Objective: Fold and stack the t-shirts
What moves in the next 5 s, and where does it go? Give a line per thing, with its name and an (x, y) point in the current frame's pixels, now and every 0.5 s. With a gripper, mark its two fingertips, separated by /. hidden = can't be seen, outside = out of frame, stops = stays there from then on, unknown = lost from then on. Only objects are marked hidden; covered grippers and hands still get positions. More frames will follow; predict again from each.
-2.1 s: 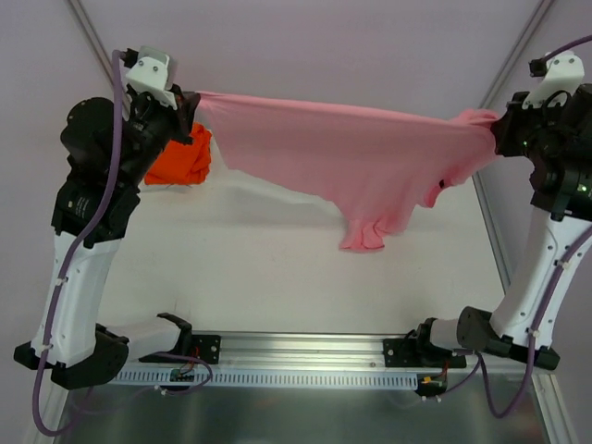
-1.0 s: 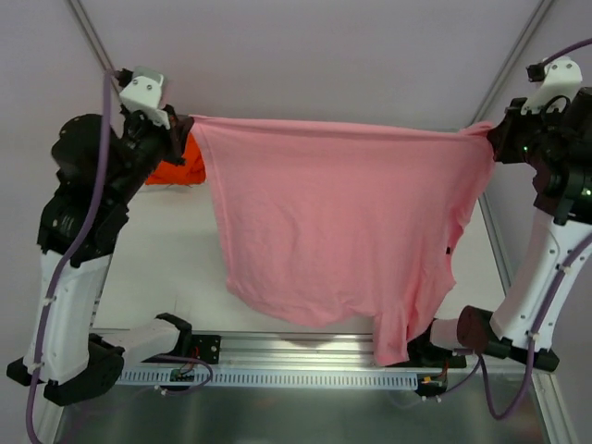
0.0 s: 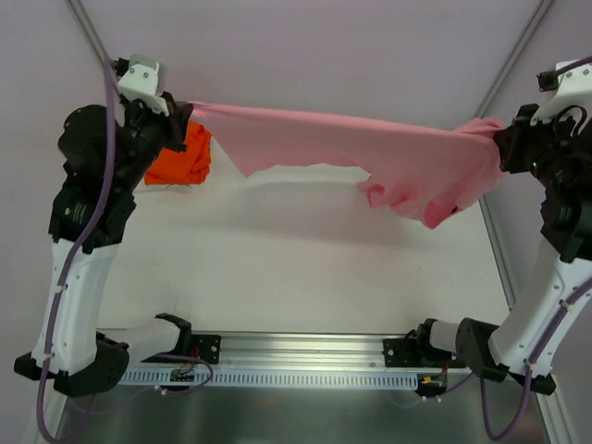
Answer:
pink t-shirt: (363, 159) (329, 222) (327, 237) (342, 230) (340, 225) (340, 224) (340, 224) (340, 224) (340, 224) (338, 226) (331, 233)
robot's left gripper: (188, 102)/(189, 103) (131, 135)/(132, 135) (187, 134)/(188, 134) (234, 152)/(234, 152) (258, 149)/(258, 149) (245, 137)/(272, 139) (237, 146)/(266, 151) (236, 207)/(262, 208) (251, 222)/(274, 219) (255, 239)/(278, 236) (243, 260)/(267, 256)
robot's right gripper: (501, 134)/(501, 134) (501, 178)/(501, 178) (464, 166)/(464, 166) (427, 168)/(427, 168) (414, 165)/(414, 165) (407, 146)/(434, 140) (412, 160)/(445, 154) (403, 225)/(433, 217) (396, 225)/(423, 219) (398, 222)/(425, 216) (400, 210)/(427, 204)

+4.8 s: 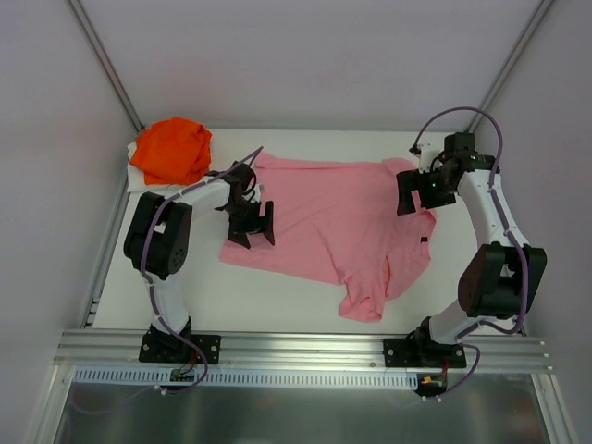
pink t-shirt: (336, 228) (326, 237) (322, 241) (321, 241) (321, 241) (321, 241) (321, 241) (321, 241) (321, 242) (320, 244) (318, 246)
robot's left gripper: (249, 248)/(272, 244) (239, 274)/(262, 269) (239, 226)/(265, 222) (255, 161)/(279, 160) (243, 169)/(264, 165) stops
robot's right gripper: (399, 213)/(426, 207) (401, 209)/(428, 204) (401, 187)/(427, 182) (390, 159)/(414, 153) (380, 178)/(402, 169) (383, 171)/(406, 164) (378, 164)/(401, 158) (376, 167)/(390, 165) (382, 169)/(382, 169) (390, 182)/(390, 182) (380, 178)/(402, 174)

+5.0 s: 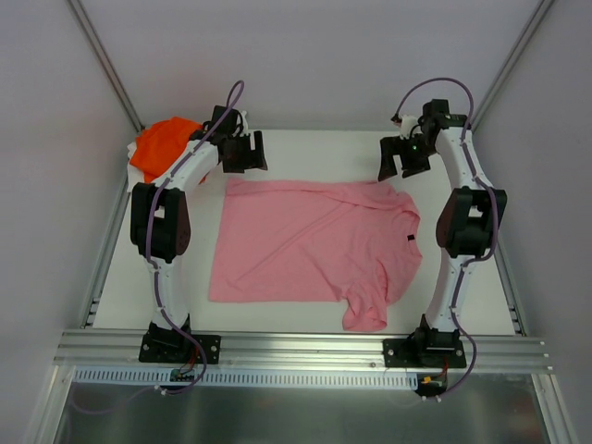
robot's right gripper: (380, 180)/(403, 177) (366, 187)/(387, 184) (370, 183)/(391, 179) (377, 184)/(392, 181) (380, 183)/(387, 182) (377, 180)/(386, 179) (377, 172)/(386, 171) (370, 174)/(379, 173) (371, 181)/(381, 180) stops

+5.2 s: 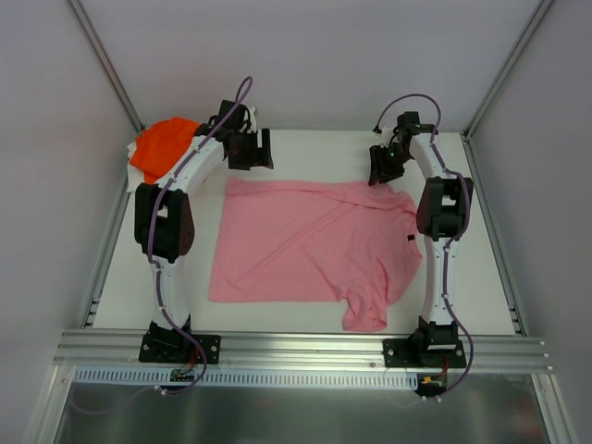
pink t-shirt: (318, 246) (318, 246) (318, 246) (319, 244) (323, 240) (326, 236) (330, 232) (330, 232) (330, 232) (333, 228) (336, 224)
robot's right gripper: (371, 184)/(380, 183) (370, 185)/(378, 184) (372, 185)/(372, 185) (377, 173)/(377, 173) (384, 147)/(384, 147) (377, 151)/(397, 141) (396, 158)/(415, 154) (386, 169)/(400, 165) (392, 167)/(392, 167) (399, 153)/(399, 153) (396, 135)/(409, 129)

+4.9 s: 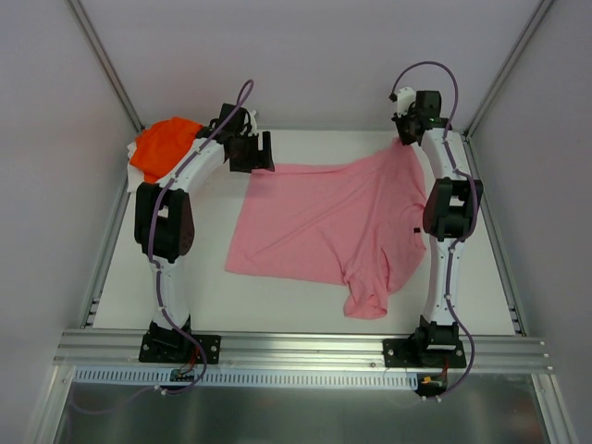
pink t-shirt: (336, 224) (336, 223) (336, 223) (336, 223) (335, 222) (335, 222) (328, 221) (321, 219) stops
robot's left gripper: (252, 171)/(274, 169) (253, 171)/(274, 170) (259, 166)/(279, 165) (255, 170)/(274, 170) (261, 166)/(267, 166) (260, 162)/(260, 162) (246, 149)/(247, 149) (227, 150)/(228, 150) (209, 146)/(237, 147) (217, 142)/(247, 143) (220, 150)/(250, 154)
robot's right gripper: (402, 138)/(402, 138) (392, 143)/(418, 132) (400, 144)/(429, 135) (401, 150)/(430, 141) (402, 151)/(431, 141) (401, 153)/(430, 143) (401, 155)/(430, 144) (401, 156)/(430, 146) (401, 169)/(430, 159) (416, 131)/(451, 125) (423, 144)/(458, 142)

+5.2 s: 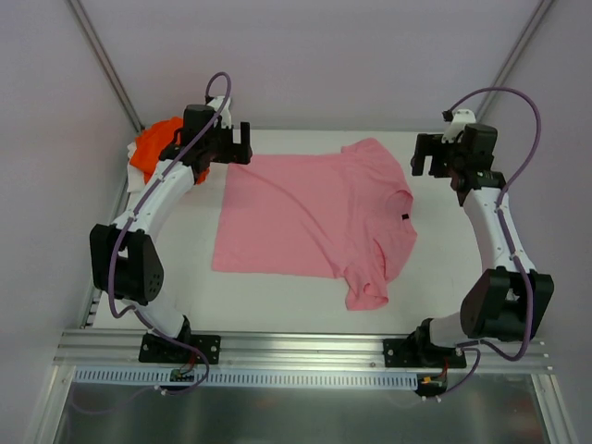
robot's left gripper: (220, 149)/(251, 153) (229, 151)/(260, 156) (233, 154)/(264, 160) (242, 157)/(274, 165) (247, 155)/(278, 163) (252, 151)/(282, 158) (234, 161)/(263, 161) (240, 159)/(269, 160) (239, 154)/(269, 156) (234, 164)/(261, 161) (230, 230)/(256, 225)
robot's right gripper: (413, 161)/(445, 160) (402, 217)/(430, 218) (402, 217)/(430, 217) (394, 224)/(422, 221) (394, 222)/(424, 221) (395, 222)/(424, 221) (395, 222)/(425, 221) (413, 196)/(445, 199) (421, 146)/(457, 151) (392, 176)/(423, 181) (397, 236)/(430, 242)

